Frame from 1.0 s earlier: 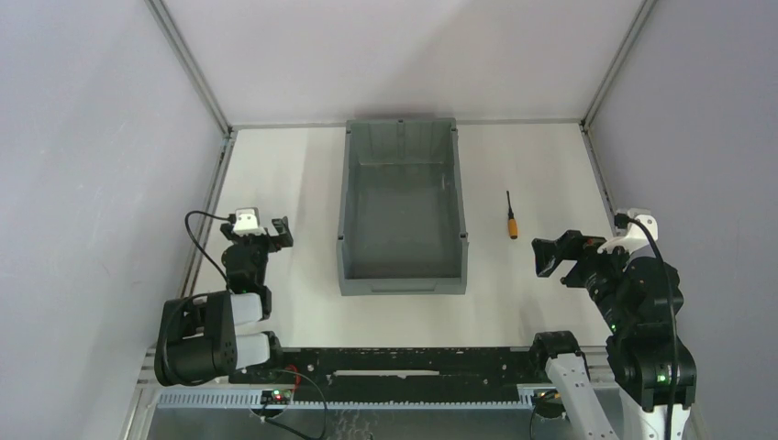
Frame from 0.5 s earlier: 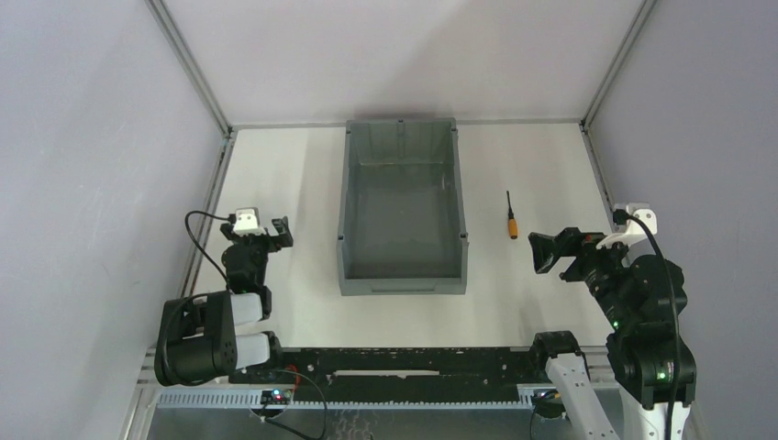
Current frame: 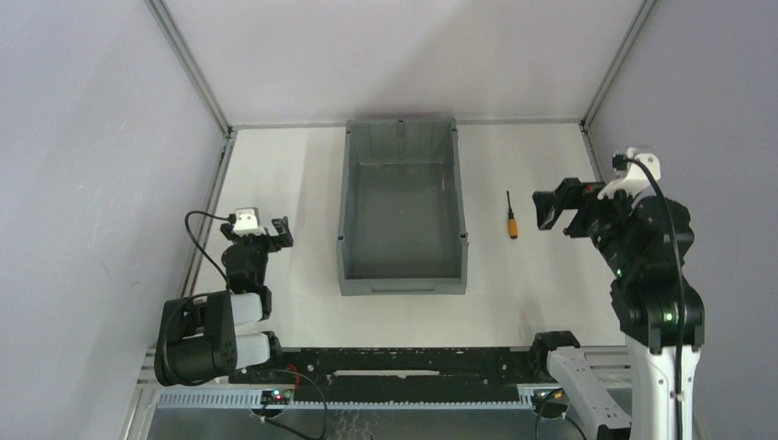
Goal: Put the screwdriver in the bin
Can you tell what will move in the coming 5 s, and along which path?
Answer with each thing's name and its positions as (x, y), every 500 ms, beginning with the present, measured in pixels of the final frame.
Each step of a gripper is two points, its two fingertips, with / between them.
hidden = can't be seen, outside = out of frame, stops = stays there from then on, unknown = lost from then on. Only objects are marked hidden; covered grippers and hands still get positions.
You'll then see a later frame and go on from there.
orange-handled screwdriver: (511, 216) (511, 216) (511, 216) (511, 216) (511, 216) (511, 216) (509, 215) (505, 209) (496, 193) (491, 169) (473, 145)
right gripper: (542, 228)/(566, 233) (528, 189)/(551, 192) (512, 185)/(537, 187) (502, 207)/(532, 209) (500, 220)/(526, 223) (503, 225)/(521, 225) (506, 222)/(515, 223) (500, 216)/(510, 218) (490, 199)/(500, 204) (485, 174)/(494, 180) (467, 152)/(477, 159)

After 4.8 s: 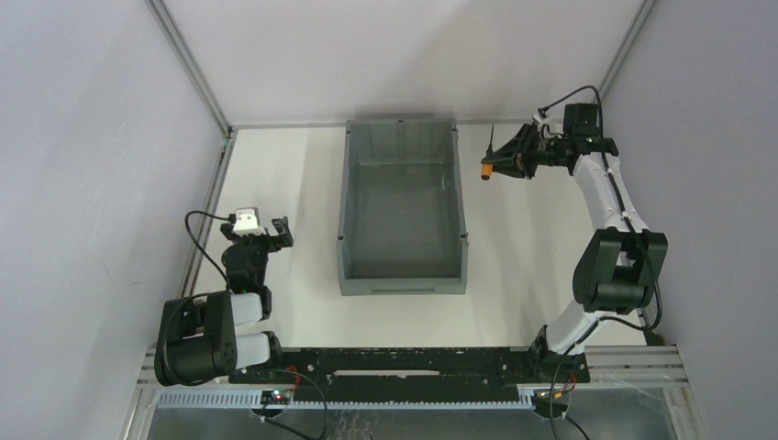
orange-handled screwdriver: (489, 154) (455, 136) (423, 143) (406, 184) (402, 204) (401, 211) stops
right gripper: (483, 160)/(492, 168) (449, 142)/(459, 149) (417, 149)/(427, 154) (400, 190)/(410, 191) (396, 210)/(407, 210) (393, 216)/(408, 216) (390, 216)/(410, 216) (387, 212)/(411, 214) (395, 167)/(418, 169) (434, 144)/(459, 146) (494, 157)/(519, 161)

